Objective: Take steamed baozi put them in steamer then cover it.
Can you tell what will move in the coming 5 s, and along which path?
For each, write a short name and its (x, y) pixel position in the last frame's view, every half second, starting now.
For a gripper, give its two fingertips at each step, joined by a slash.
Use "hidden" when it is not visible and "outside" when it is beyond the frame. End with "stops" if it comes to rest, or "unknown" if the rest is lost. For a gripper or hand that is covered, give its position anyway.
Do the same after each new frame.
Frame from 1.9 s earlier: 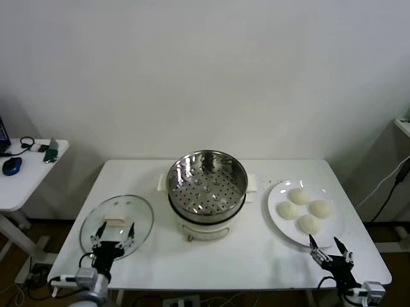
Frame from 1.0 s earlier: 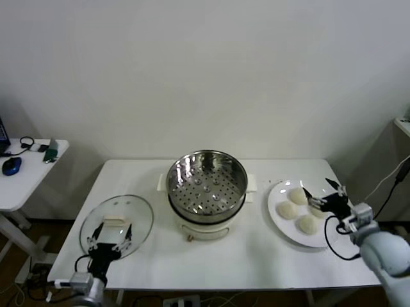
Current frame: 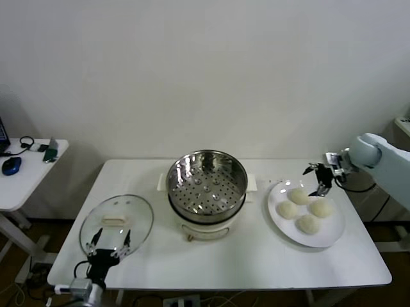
white baozi: (299, 196) (299, 196) (299, 195) (298, 195) (299, 186) (276, 145) (247, 149) (219, 166) (207, 173) stops
robot's left gripper: (101, 231)/(128, 232) (96, 235)/(123, 235) (96, 237)/(123, 238) (96, 236)/(123, 237) (95, 237)/(122, 238) (90, 233)/(117, 234) (87, 232)/(114, 232) (84, 233)/(112, 233) (82, 234)/(110, 233) (84, 232)/(112, 232) (87, 230)/(115, 230)
robot's right gripper: (304, 177)/(310, 197) (303, 183)/(310, 202) (299, 187)/(305, 205) (298, 187)/(303, 204) (298, 177)/(304, 193) (264, 130)/(277, 145) (214, 153)/(234, 160) (203, 170)/(221, 175) (200, 169)/(218, 175) (208, 156)/(228, 167) (268, 153)/(281, 174)

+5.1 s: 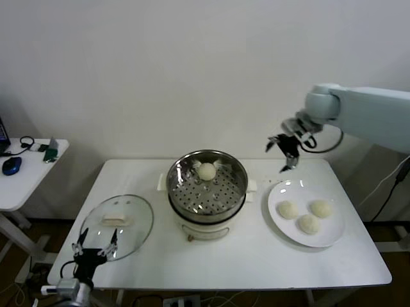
white baozi: (288, 210) (288, 210) (288, 210) (286, 205) (281, 187) (242, 154) (221, 157) (206, 171) (191, 185) (188, 187) (188, 187)
robot's right gripper: (279, 160)/(290, 182) (293, 193)/(299, 214) (288, 199)/(293, 220) (286, 202)/(290, 219) (280, 177)/(285, 194) (236, 140)/(241, 159) (194, 168)/(200, 187) (188, 179)/(194, 197) (188, 175)/(195, 196) (218, 162)/(227, 184) (288, 180)/(299, 202)

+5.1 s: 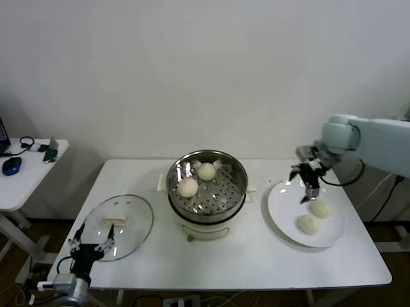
white baozi: (309, 224) (309, 224) (309, 224) (308, 222) (303, 208) (276, 172) (225, 173) (211, 201) (207, 204) stops
robot's left gripper: (84, 226)/(112, 226) (82, 228)/(111, 227) (82, 229)/(110, 228) (82, 228)/(111, 227) (82, 228)/(110, 227) (83, 226)/(111, 226) (80, 227)/(108, 226) (77, 228)/(106, 227) stops
robot's right gripper: (297, 186)/(307, 209) (312, 205)/(321, 228) (309, 212)/(316, 234) (307, 215)/(313, 233) (302, 202)/(309, 219) (267, 147)/(281, 162) (216, 173)/(237, 180) (204, 199)/(224, 203) (198, 200)/(221, 205) (220, 175)/(244, 184) (296, 160)/(312, 179)

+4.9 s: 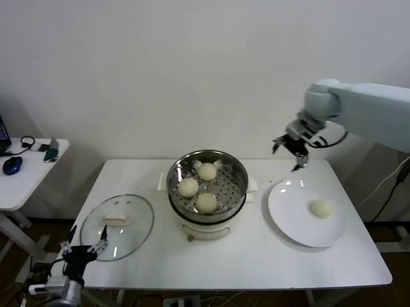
white baozi: (321, 209) (321, 209) (321, 209) (320, 208) (308, 196) (278, 168) (250, 151) (232, 174) (228, 184) stops
robot's right gripper: (281, 156)/(299, 175) (321, 181)/(333, 202) (322, 196)/(332, 216) (319, 199)/(327, 219) (319, 197)/(325, 214) (298, 153)/(304, 170) (243, 144)/(250, 163) (228, 170)/(235, 187) (227, 177)/(235, 196) (225, 167)/(232, 188) (223, 125)/(216, 147)

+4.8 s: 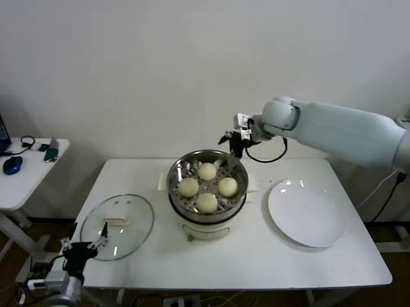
glass lid with cream handle: (117, 227) (117, 227) (117, 227) (117, 227) (117, 227) (117, 227) (117, 227) (117, 227) (113, 226) (108, 216) (110, 190)
robot's left gripper: (76, 225)/(105, 224) (80, 217)/(109, 216) (82, 209)/(110, 210) (72, 201)/(102, 207) (77, 204)/(97, 216) (99, 210)/(108, 223) (106, 209)/(113, 223) (106, 205)/(112, 217) (111, 209)/(113, 214) (107, 206)/(107, 207) (92, 173)/(93, 174)
robot's right gripper: (220, 144)/(221, 167) (255, 115)/(239, 133) (314, 139)/(291, 147) (331, 200)/(307, 203) (328, 228)/(303, 227) (329, 238)/(304, 236) (332, 240)/(306, 238) (333, 241)/(307, 238) (332, 240)/(306, 238) (334, 239)/(308, 237) (333, 235)/(307, 233)

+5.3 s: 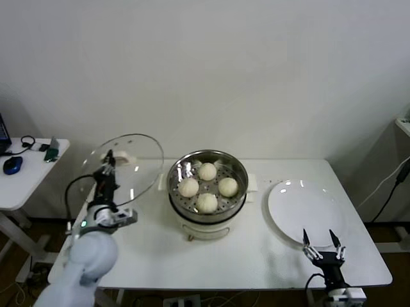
glass lid with cream handle: (121, 171) (170, 171) (206, 179) (206, 180) stops
robot's left gripper: (106, 154)/(107, 155) (159, 151)/(159, 152) (199, 158)/(199, 159) (205, 158)/(205, 159) (203, 161)/(203, 162) (204, 163)/(205, 165) (202, 162)/(202, 164) (204, 158)/(205, 169) (193, 154)/(200, 173) (142, 167)/(163, 182) (115, 192)/(142, 198)

